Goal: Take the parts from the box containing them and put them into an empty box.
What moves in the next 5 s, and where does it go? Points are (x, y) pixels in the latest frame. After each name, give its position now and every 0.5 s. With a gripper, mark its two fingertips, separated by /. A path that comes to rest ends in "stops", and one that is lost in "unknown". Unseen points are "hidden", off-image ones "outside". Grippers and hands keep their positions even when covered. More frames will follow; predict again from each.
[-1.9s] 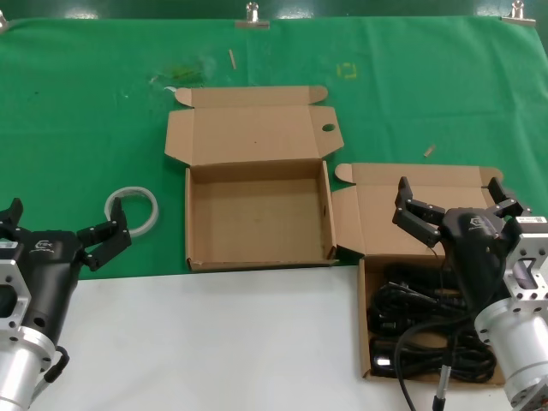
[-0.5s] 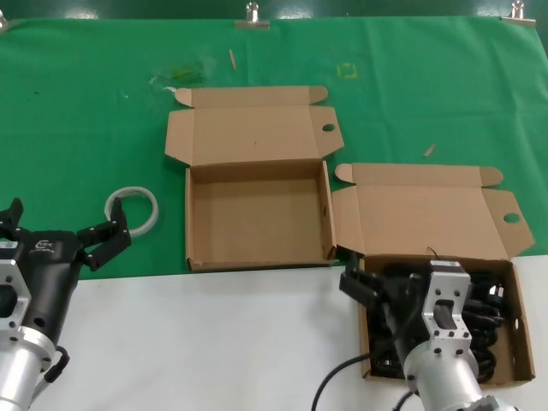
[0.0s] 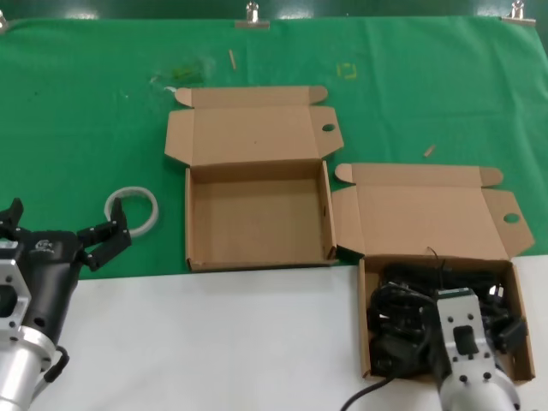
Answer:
bundled black power cord: (434, 307) (434, 307) (434, 307) (435, 306) (436, 303) (443, 288) (443, 260) (402, 204) (354, 183) (280, 169) (320, 193)
robot's right gripper: (401, 318)/(489, 306) (431, 337)/(516, 308) (430, 336)/(504, 298) (452, 329)/(518, 291) (470, 318)/(513, 293) (479, 307)/(496, 298) (480, 290)/(489, 285) (436, 225)/(444, 219) (398, 207)/(405, 200) (287, 177)/(294, 170) (372, 217)/(378, 210)

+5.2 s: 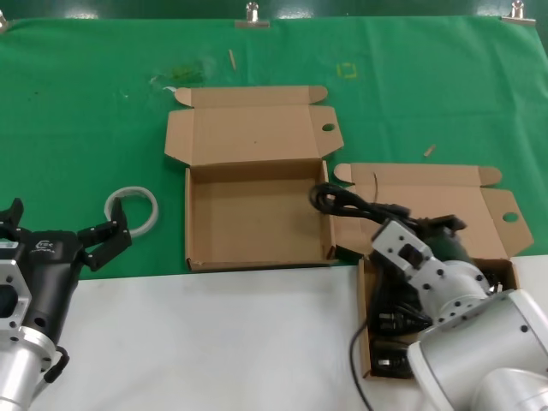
bundled black power cord: (372, 213) (361, 197) (293, 188) (224, 178) (156, 169) (220, 181) (316, 192) (321, 190) (255, 181) (241, 193) (264, 216)
robot's right gripper: (410, 228)/(416, 221) (402, 212)/(408, 205) (296, 178)/(303, 172) (183, 179)/(189, 171) (203, 190)/(209, 183) (237, 200)/(243, 193) (381, 218)/(387, 212) (356, 205)/(363, 199) (292, 201)/(299, 195) (265, 201)/(273, 194) (261, 206)/(278, 190)

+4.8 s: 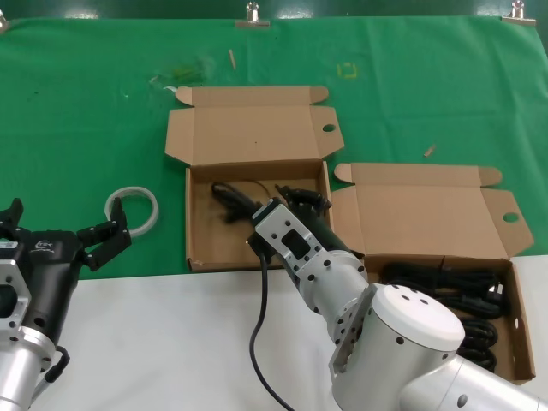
robot's right gripper: (264, 203)/(275, 193) (256, 212)/(284, 186) (253, 210)/(307, 169) (275, 184)/(351, 148) (312, 163)/(397, 139) (356, 158)/(444, 144) (402, 169)/(491, 161) (422, 179)/(512, 173) stops

